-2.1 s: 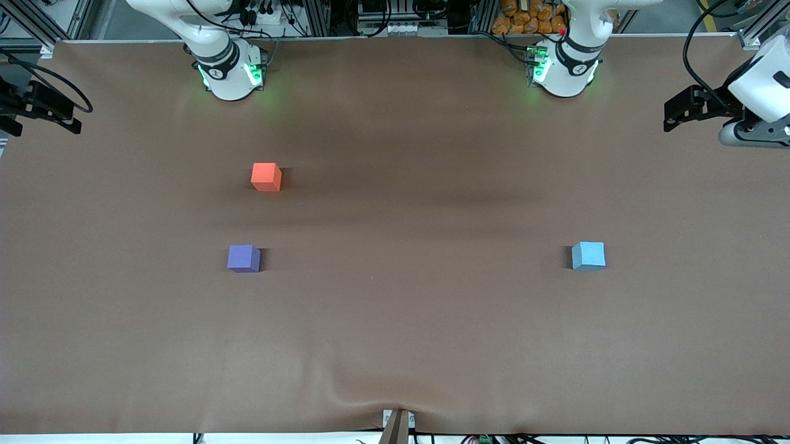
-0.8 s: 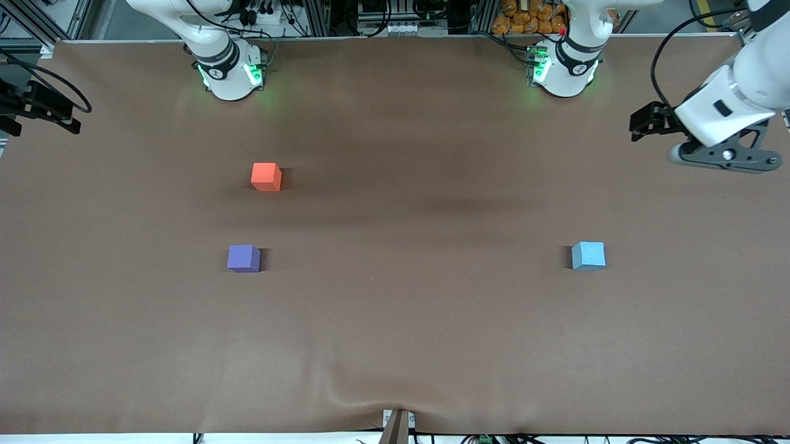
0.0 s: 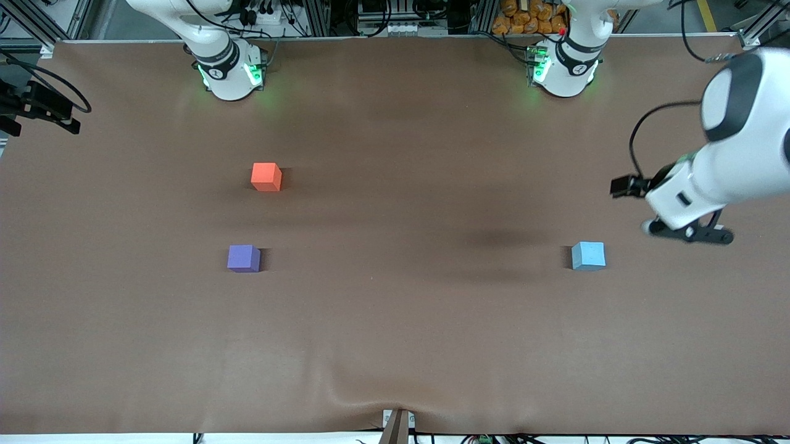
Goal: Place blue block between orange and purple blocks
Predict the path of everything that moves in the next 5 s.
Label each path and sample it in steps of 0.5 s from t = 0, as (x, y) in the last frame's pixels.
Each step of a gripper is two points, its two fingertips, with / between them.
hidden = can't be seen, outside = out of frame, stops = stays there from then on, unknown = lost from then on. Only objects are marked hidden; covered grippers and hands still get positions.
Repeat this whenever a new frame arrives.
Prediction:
light blue block: (589, 255) (589, 255) (589, 255) (589, 255) (589, 256) (590, 260) (575, 261) (506, 244) hidden hidden hidden
robot's left gripper: (617, 193)/(662, 199) (601, 228)/(641, 231) (586, 242)/(622, 244) (578, 252)/(611, 254) (573, 251)/(605, 254) (582, 261)/(602, 262) (566, 261)/(586, 260) (476, 234)/(496, 233) (389, 211)/(408, 209) (372, 200)/(390, 199) (365, 203)/(392, 203)

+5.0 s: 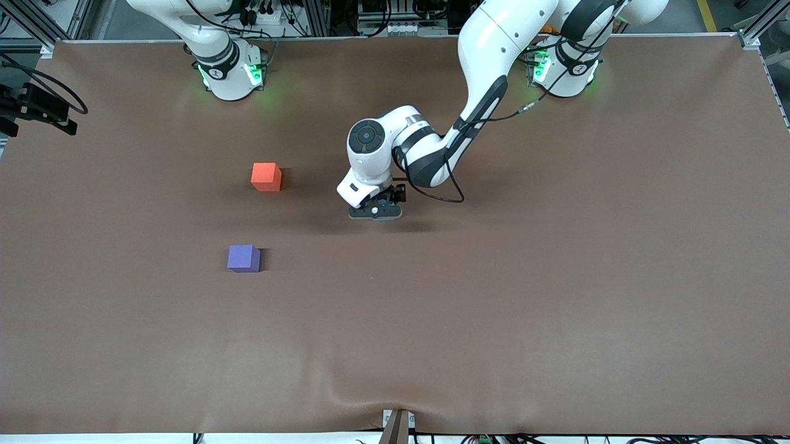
light blue block: hidden hidden (383, 206) (383, 206) (383, 206) (383, 206) (383, 206) (367, 209) (306, 213) (249, 209) (248, 214)
robot's left gripper: (365, 203)/(392, 203) (365, 209)/(402, 206) (491, 248)/(535, 240) (614, 242)/(663, 237) (684, 200)/(738, 200) (673, 149)/(727, 155) (675, 144)/(729, 147) (679, 148)/(734, 150) (668, 171)/(722, 173) (671, 170)/(726, 173) (678, 169)/(734, 171)
robot's right gripper: (18, 132)/(74, 130) (33, 145)/(86, 143) (88, 181)/(132, 177) (188, 190)/(226, 193) (294, 208)/(329, 210) (353, 212)/(385, 212) (369, 203)/(400, 204) (373, 205)/(391, 205) (283, 211)/(302, 211) (237, 207)/(254, 206) (238, 212)/(254, 212)

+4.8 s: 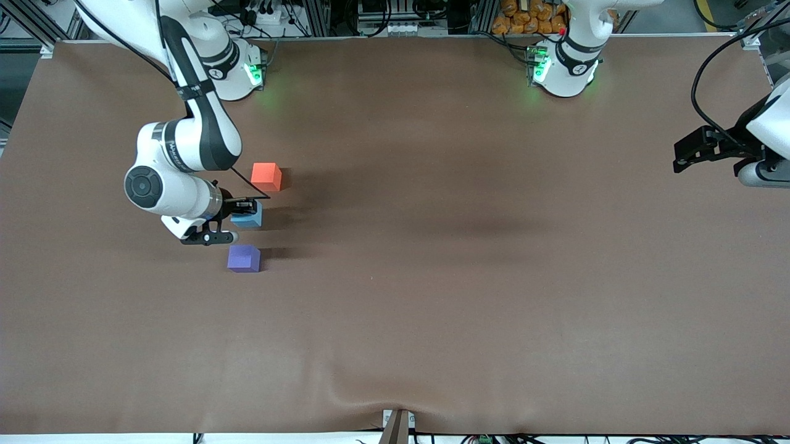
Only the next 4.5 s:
robot's left gripper: (677, 169)/(733, 171) (678, 168)/(734, 170) (672, 159)/(726, 160) (672, 153)/(726, 154) stops
robot's right gripper: (236, 211)/(252, 210) (239, 212)/(255, 212) (244, 214)/(260, 213) (244, 214)/(263, 214) (234, 212)/(266, 211) (153, 219)/(192, 215) (75, 195)/(119, 186) (36, 165)/(85, 155) (41, 161)/(90, 153) (44, 141)/(93, 139)

